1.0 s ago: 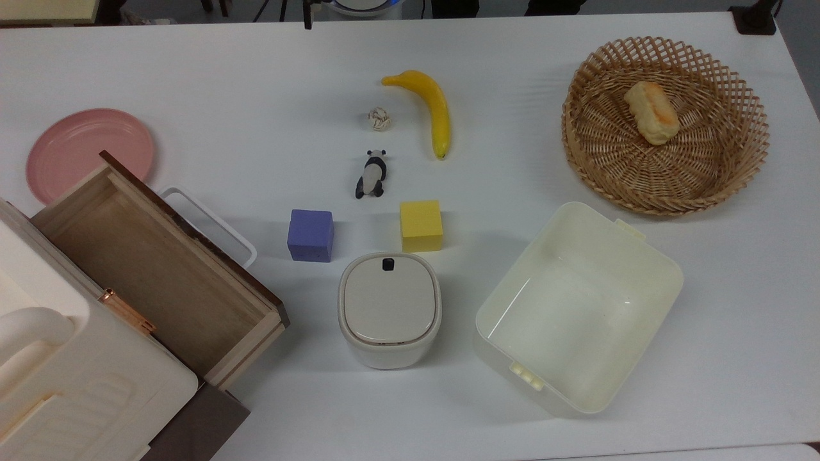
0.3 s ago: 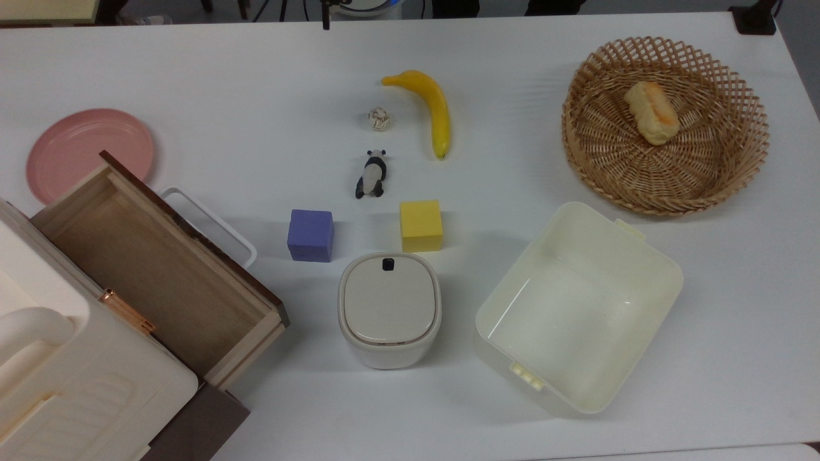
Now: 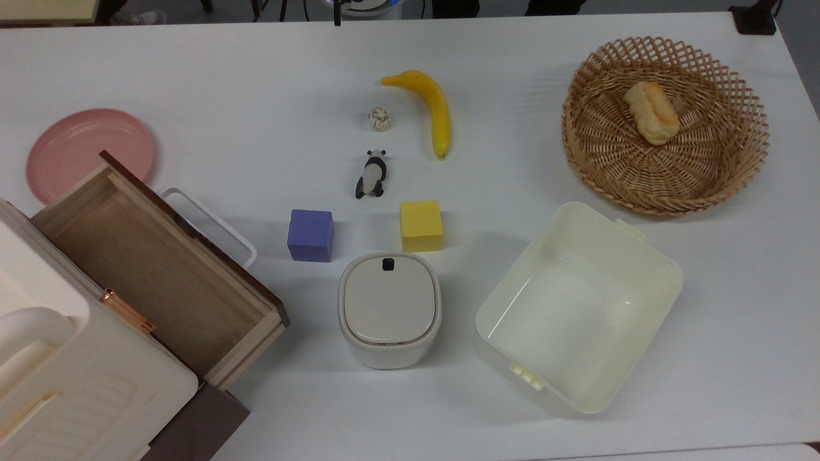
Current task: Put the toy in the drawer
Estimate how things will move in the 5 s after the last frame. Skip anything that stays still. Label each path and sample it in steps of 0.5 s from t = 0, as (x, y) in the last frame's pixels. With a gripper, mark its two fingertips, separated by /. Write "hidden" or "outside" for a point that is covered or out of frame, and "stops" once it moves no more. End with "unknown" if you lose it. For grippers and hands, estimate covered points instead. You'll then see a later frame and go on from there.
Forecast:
panda toy: (372, 174) (372, 174) (372, 174) (372, 174) (372, 174) (372, 174) (372, 174) (370, 172) (350, 158) (288, 143) (222, 155)
gripper: (260, 13)/(332, 20) (260, 11)/(333, 18) (261, 15)/(333, 22) (272, 66)/(340, 71) (289, 112)/(352, 116) (330, 147)/(386, 155) (342, 172)/(391, 181) (358, 177)/(380, 181) (346, 157)/(370, 161) (275, 150)/(305, 153) (205, 146)/(237, 146)

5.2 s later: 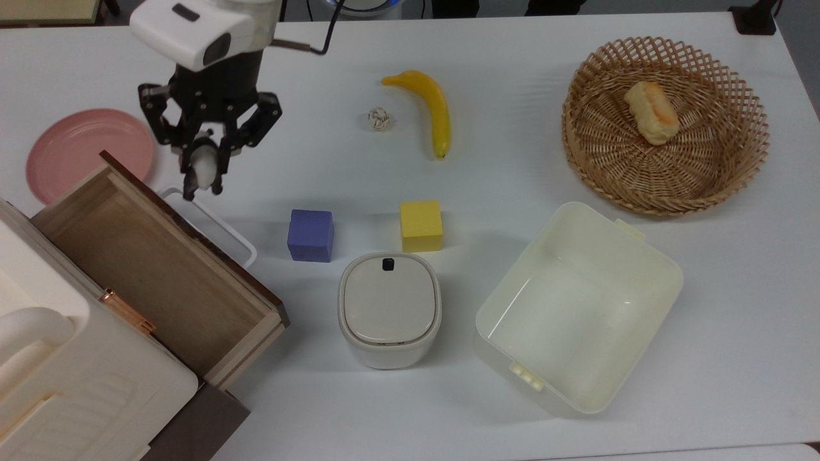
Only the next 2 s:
panda toy: (204, 161) (162, 195) (153, 235) (146, 263) (138, 265)
gripper: (188, 166)/(221, 166) (143, 202)/(177, 201) (136, 226)/(172, 224) (118, 222)/(192, 217) (165, 212)/(238, 217)

